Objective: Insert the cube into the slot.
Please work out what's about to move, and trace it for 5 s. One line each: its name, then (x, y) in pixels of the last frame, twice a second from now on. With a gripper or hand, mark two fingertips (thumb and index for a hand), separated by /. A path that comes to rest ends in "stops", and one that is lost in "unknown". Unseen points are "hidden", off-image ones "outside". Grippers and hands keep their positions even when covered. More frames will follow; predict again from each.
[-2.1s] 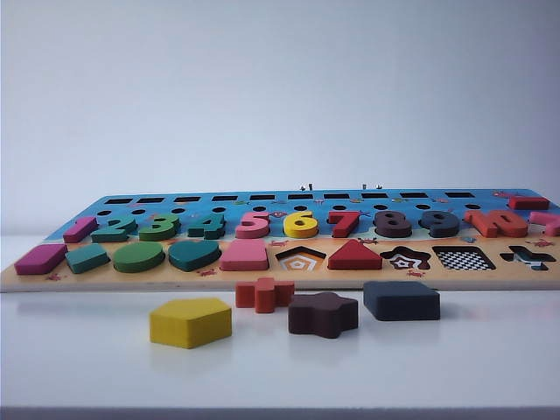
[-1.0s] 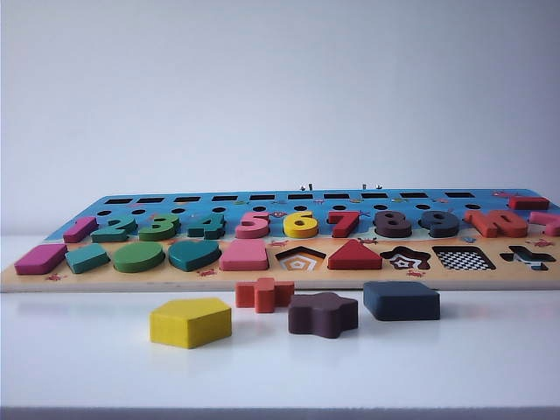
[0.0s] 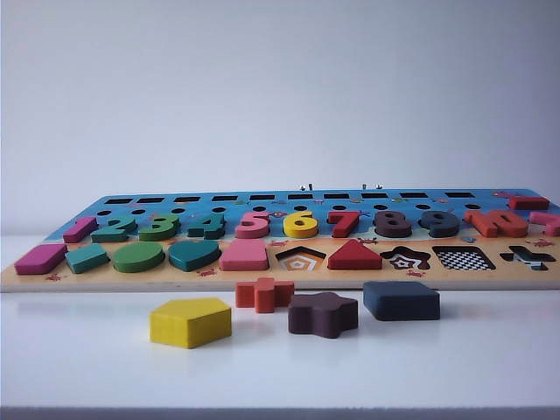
robot's right gripper: outside outside (545, 88)/(547, 89) (326, 126)/(327, 126) (328, 136)/(442, 172) (336, 250)/(452, 261) (336, 265)/(438, 271) (347, 296)/(437, 297) (354, 296)/(438, 297) (355, 296)/(437, 297) (348, 314)/(430, 315)

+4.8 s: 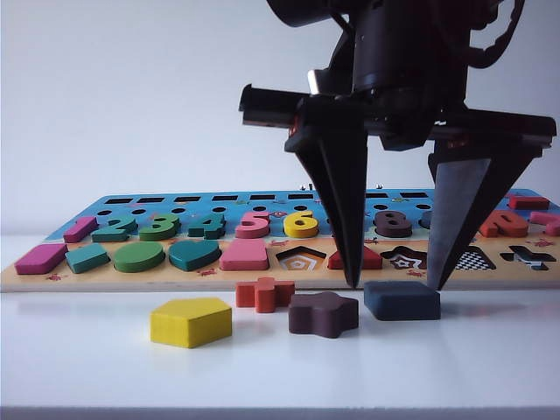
dark blue square block: (402, 300) (400, 301) (396, 268) (426, 222) (458, 200) (462, 229) (463, 233) (456, 240) (459, 244) (463, 247) (463, 252)
robot's right gripper: (347, 299)/(428, 302) (355, 314)/(422, 315) (361, 302)/(414, 303) (389, 212)/(436, 214) (434, 210)/(478, 211) (431, 244)/(474, 242) (449, 246)/(491, 244) (435, 254)/(478, 254) (435, 254)/(479, 255) (441, 256)/(485, 256) (438, 259)/(481, 259)

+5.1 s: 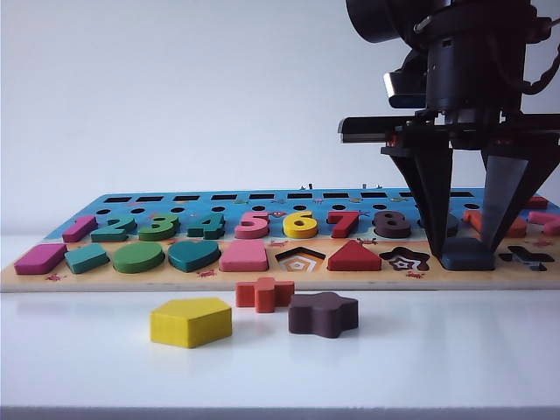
robot's left gripper: outside outside outside outside outside (1, 12)/(1, 12) outside outside outside outside outside
robot's right gripper: (437, 267)/(480, 267) (422, 265)/(484, 266) (412, 221)/(485, 226) (473, 16)/(474, 16) outside outside outside outside outside outside outside

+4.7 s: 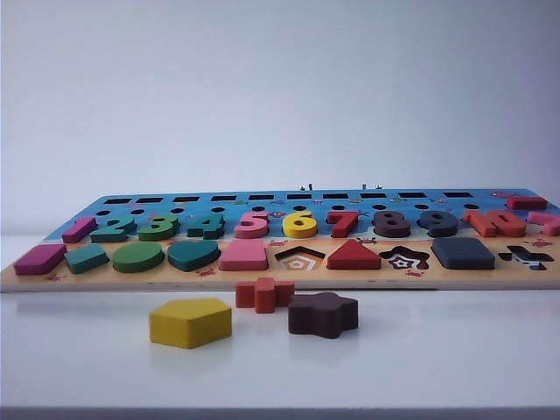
dark blue square block: (463, 253) (463, 253) (463, 253) (463, 253) (463, 253) (463, 253) (463, 253) (463, 253) (463, 252) (449, 239) (417, 272)
human hand: outside outside outside outside outside outside outside outside (506, 227)/(429, 226) (479, 227)/(420, 231) (448, 259)/(383, 264)

